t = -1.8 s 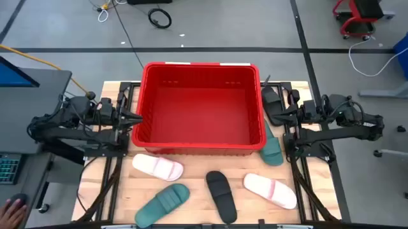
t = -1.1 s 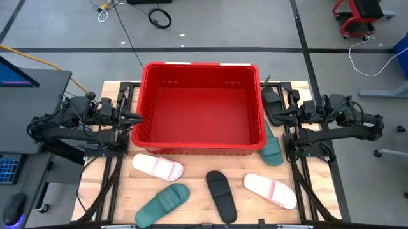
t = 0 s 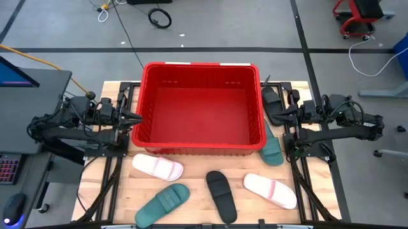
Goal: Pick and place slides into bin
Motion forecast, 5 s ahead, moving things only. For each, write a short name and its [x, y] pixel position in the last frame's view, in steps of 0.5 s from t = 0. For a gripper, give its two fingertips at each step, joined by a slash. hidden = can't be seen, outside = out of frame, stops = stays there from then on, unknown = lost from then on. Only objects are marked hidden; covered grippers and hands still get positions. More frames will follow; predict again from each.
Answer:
robot's right gripper: [271, 116]/[271, 115] [271, 116]/[271, 115] [271, 116]/[271, 115] [271, 116]/[271, 115] [271, 116]/[271, 115] [271, 116]/[271, 115] [271, 116]/[271, 115] [271, 116]/[271, 115] [271, 116]/[271, 115] [271, 116]/[271, 115] [276, 124]/[275, 123]

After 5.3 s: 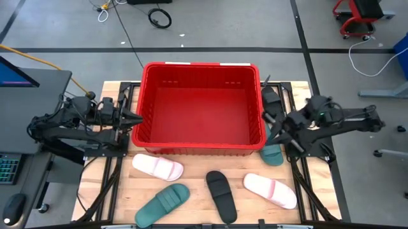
red plastic bin: [199, 109] [199, 109] [199, 109] [199, 109] [199, 109] [199, 109] [199, 109] [194, 109] [190, 109] stops
robot's right gripper: [266, 145]/[265, 144] [263, 146]/[262, 145] [283, 142]/[284, 141] [284, 109]/[285, 107] [294, 94]/[300, 88] [295, 97]/[301, 91] [286, 106]/[291, 100] [265, 107]/[269, 101] [270, 104]/[274, 98] [270, 107]/[274, 101] [266, 105]/[270, 99]

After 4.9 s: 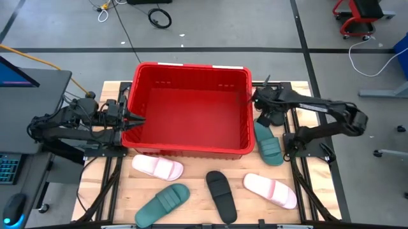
robot's right gripper: [266, 111]/[270, 105] [273, 117]/[280, 113] [270, 126]/[275, 122] [268, 131]/[273, 127] [268, 133]/[274, 131] [271, 144]/[276, 140] [268, 161]/[272, 157] [264, 197]/[264, 190] [268, 172]/[269, 166] [270, 156]/[271, 150] [269, 152]/[270, 146]

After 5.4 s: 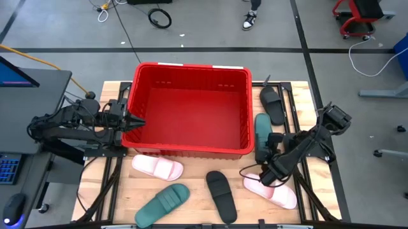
teal slide sandal: [265, 138] [264, 132] [262, 131] [263, 154] [265, 167] [264, 172] [248, 139] [227, 103] [217, 101] [214, 110] [213, 112]
robot's right gripper: [264, 146]/[265, 140] [264, 137]/[265, 134] [263, 139]/[263, 139] [265, 157]/[265, 157] [273, 167]/[273, 167] [276, 169]/[276, 169] [268, 115]/[268, 115] [234, 104]/[234, 103] [228, 98]/[228, 98] [220, 113]/[220, 113] [215, 112]/[216, 109]

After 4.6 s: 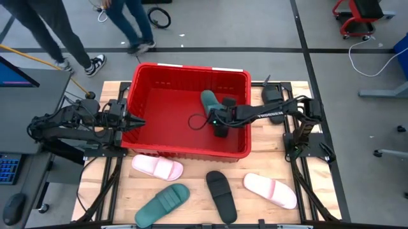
robot's left gripper: [146, 122]/[146, 124] [150, 127]/[150, 128] [151, 124]/[151, 126] [151, 124]/[151, 126] [151, 124]/[151, 126] [151, 124]/[151, 126] [151, 124]/[151, 126] [151, 124]/[151, 126] [151, 124]/[151, 126] [154, 125]/[154, 127] [154, 126]/[154, 127]
robot's right gripper: [218, 115]/[219, 114] [214, 113]/[215, 110] [215, 118]/[216, 112] [222, 99]/[225, 93] [262, 132]/[265, 127] [269, 141]/[271, 136] [269, 126]/[273, 123] [270, 119]/[275, 117] [275, 123]/[280, 122] [273, 119]/[274, 119] [276, 121]/[276, 120]

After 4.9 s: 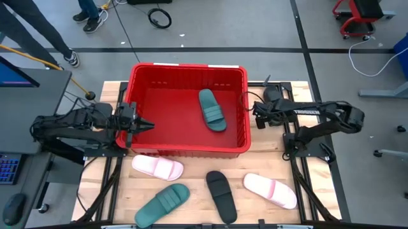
black slide sandal: [275, 104] [286, 81] [226, 78] [211, 107] [201, 130] [205, 130] [210, 133] stops
robot's left gripper: [154, 126]/[154, 127] [154, 126]/[154, 127] [154, 126]/[154, 127] [155, 125]/[154, 127] [155, 125]/[154, 127] [155, 124]/[155, 126] [155, 124]/[155, 126] [152, 140]/[151, 142] [156, 188]/[154, 189] [159, 207]/[158, 209] [168, 199]/[166, 203]
robot's right gripper: [275, 121]/[276, 121] [276, 100]/[276, 100] [228, 103]/[228, 103] [207, 137]/[208, 137] [223, 135]/[223, 135] [221, 140]/[222, 138] [220, 134]/[221, 131] [231, 129]/[231, 125] [226, 145]/[226, 141] [223, 149]/[223, 145] [223, 149]/[223, 145]

